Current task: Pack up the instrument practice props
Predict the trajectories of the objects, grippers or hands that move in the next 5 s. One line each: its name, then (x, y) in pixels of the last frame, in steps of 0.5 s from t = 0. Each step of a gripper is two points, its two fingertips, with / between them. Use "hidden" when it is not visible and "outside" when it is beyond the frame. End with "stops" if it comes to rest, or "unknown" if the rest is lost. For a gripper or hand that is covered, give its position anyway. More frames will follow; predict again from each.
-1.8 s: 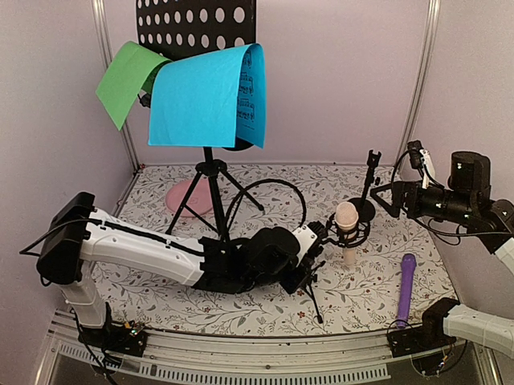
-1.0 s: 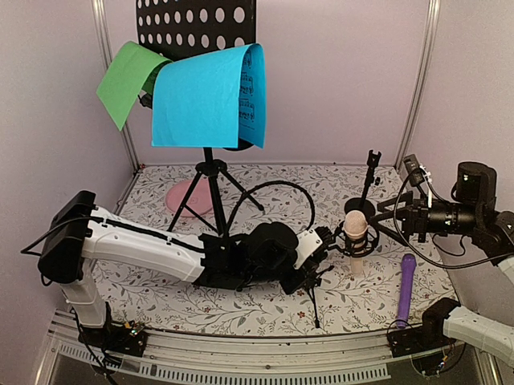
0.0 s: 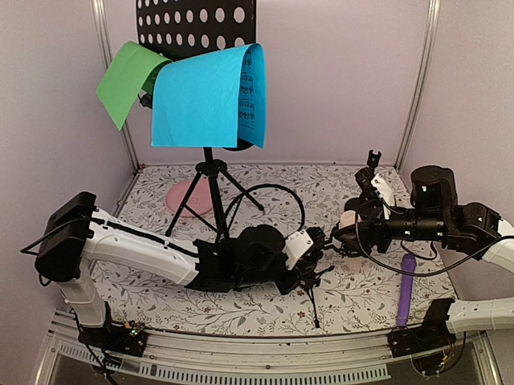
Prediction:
peach toy microphone: (352, 240) (352, 240) (353, 234) (354, 225) (358, 198) (376, 178) (404, 186) (395, 217) (385, 247) (379, 266) (376, 274)
small black tripod microphone stand: (324, 263) (324, 263) (325, 264) (325, 264) (325, 263) (324, 260) (322, 255) (325, 250) (327, 244) (333, 232) (340, 218)
robot's left gripper: (309, 260)/(313, 265) (309, 260)/(313, 265) (309, 260)/(313, 265) (308, 258)/(312, 264) (306, 256)/(310, 261) (305, 255)/(309, 260) (304, 255)/(308, 260) (304, 255)/(308, 260) (305, 252)/(310, 256) (324, 236)/(329, 240) (327, 222)/(332, 225)
robot's right gripper: (335, 234)/(351, 213) (340, 225)/(350, 212) (339, 219)/(348, 204) (340, 208)/(348, 193) (351, 170)/(360, 160) (377, 124)/(390, 126) (414, 141)/(429, 147) (396, 207)/(408, 213) (386, 216)/(397, 222) (383, 227)/(394, 233) (377, 234)/(388, 240)

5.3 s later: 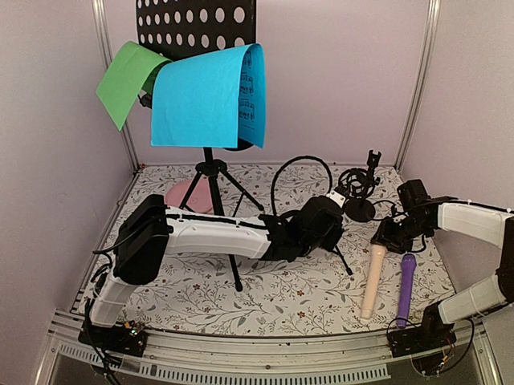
peach toy microphone: (373, 277) (361, 275) stops
blue sheet music: (210, 99) (210, 99) (210, 99) (210, 99) (209, 99) (207, 98) (206, 96) (207, 93) (207, 90) (207, 87) (209, 85)
robot's left gripper: (328, 217)/(333, 220) (326, 217)/(336, 222) (319, 214)/(341, 228) (318, 207)/(350, 228) (319, 195)/(356, 221) (282, 209)/(314, 238) (242, 210)/(272, 233) (196, 180)/(229, 195) (173, 140)/(207, 146) (145, 103)/(175, 102) (147, 71)/(181, 70)
robot's right gripper: (374, 241)/(385, 247) (371, 236)/(386, 244) (378, 220)/(394, 229) (395, 181)/(413, 192) (414, 149)/(432, 159) (414, 120)/(429, 129) (404, 124)/(418, 132) (388, 132)/(401, 138) (364, 136)/(369, 133) (335, 134)/(336, 126) (292, 80)/(296, 67)

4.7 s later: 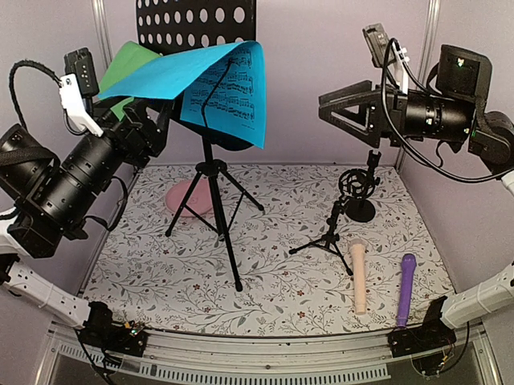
blue sheet music: (207, 86) (210, 84) (213, 82) (214, 80) (214, 82) (214, 84) (215, 85) (215, 86) (212, 79) (213, 59) (242, 49)
robot's left gripper: (144, 90)/(175, 89) (140, 61)/(174, 58) (148, 52)/(185, 51) (150, 52)/(187, 50) (144, 55)/(178, 53) (159, 66)/(193, 70) (164, 72)/(199, 78) (166, 75)/(201, 82) (167, 77)/(202, 84) (171, 82)/(206, 90) (174, 84)/(210, 92)
robot's right gripper: (319, 112)/(319, 102) (273, 72)/(287, 54) (232, 68)/(262, 35) (214, 59)/(247, 23) (206, 60)/(235, 26) (204, 54)/(235, 18) (195, 55)/(209, 36) (201, 47)/(202, 47) (205, 40)/(205, 40) outside outside

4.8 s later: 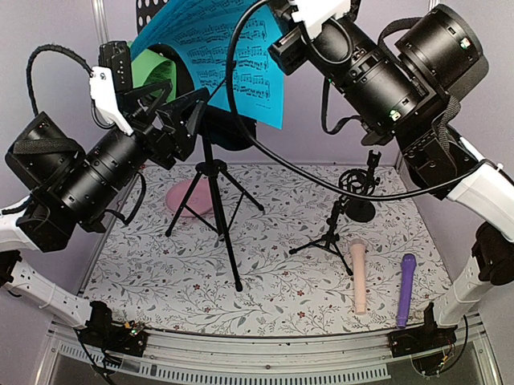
blue sheet music: (224, 49) (280, 48) (329, 69) (345, 174) (333, 220) (331, 217) (326, 217) (325, 208) (326, 206) (309, 219) (292, 253)
robot's left gripper: (173, 83)/(208, 92) (185, 90)/(222, 101) (197, 89)/(235, 101) (216, 90)/(255, 105) (227, 94)/(268, 112) (223, 91)/(268, 112) (181, 88)/(230, 98) (157, 101)/(202, 106) (168, 106)/(213, 114) stops
robot's right gripper: outside outside (408, 70)/(408, 70) (377, 150)/(377, 150) (349, 194)/(349, 194) (351, 185)/(351, 185) (340, 187)/(340, 187) (337, 184)/(337, 184) (343, 179)/(343, 179) (316, 195)/(316, 195) (315, 226)/(315, 226)

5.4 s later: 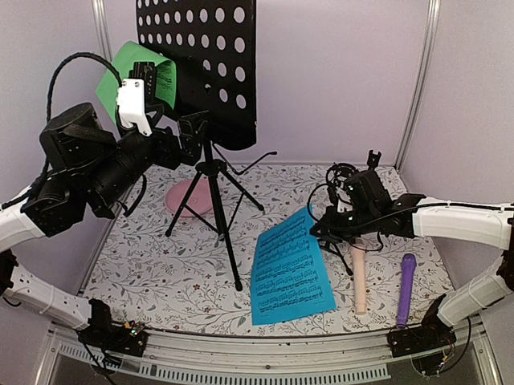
blue sheet music: (291, 271) (298, 266) (293, 276) (281, 283) stops
robot's left gripper: (165, 109)/(209, 115) (163, 109)/(206, 116) (166, 112)/(209, 119) (168, 114)/(210, 122) (168, 114)/(210, 121) (165, 115)/(207, 122) (160, 116)/(202, 124) (157, 104)/(200, 112) (117, 87)/(152, 74) (92, 86)/(120, 61) (88, 133)/(100, 105)
robot's right gripper: (312, 232)/(312, 232) (313, 225)/(313, 225) (281, 229)/(281, 229) (293, 246)/(293, 246) (298, 253)/(300, 253) (295, 245)/(306, 245) (296, 218)/(311, 218) (331, 191)/(344, 189) (320, 174)/(332, 168) (316, 190)/(325, 182) (326, 200)/(330, 189)

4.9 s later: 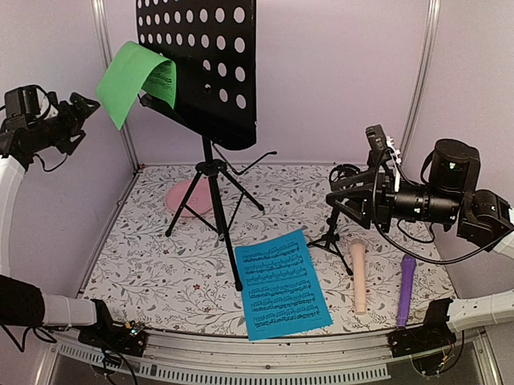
green sheet music: (135, 80) (135, 80) (135, 80) (134, 76) (131, 65) (128, 52) (122, 41) (114, 33) (117, 28) (111, 18) (133, 3)
robot's left gripper: (86, 132)/(99, 104) (104, 128)/(100, 100) (118, 119)/(110, 97) (116, 106)/(111, 96) (106, 79)/(106, 79) (93, 50)/(93, 50) (87, 27)/(87, 27) (83, 11)/(83, 11) outside outside outside
robot's right gripper: (326, 198)/(331, 187) (311, 202)/(317, 192) (307, 201)/(313, 191) (307, 199)/(313, 189) (302, 200)/(309, 190) (299, 202)/(305, 192) (293, 206)/(300, 197) (293, 206)/(300, 198) (293, 206)/(299, 198) (289, 205)/(296, 197) (272, 218)/(278, 210)

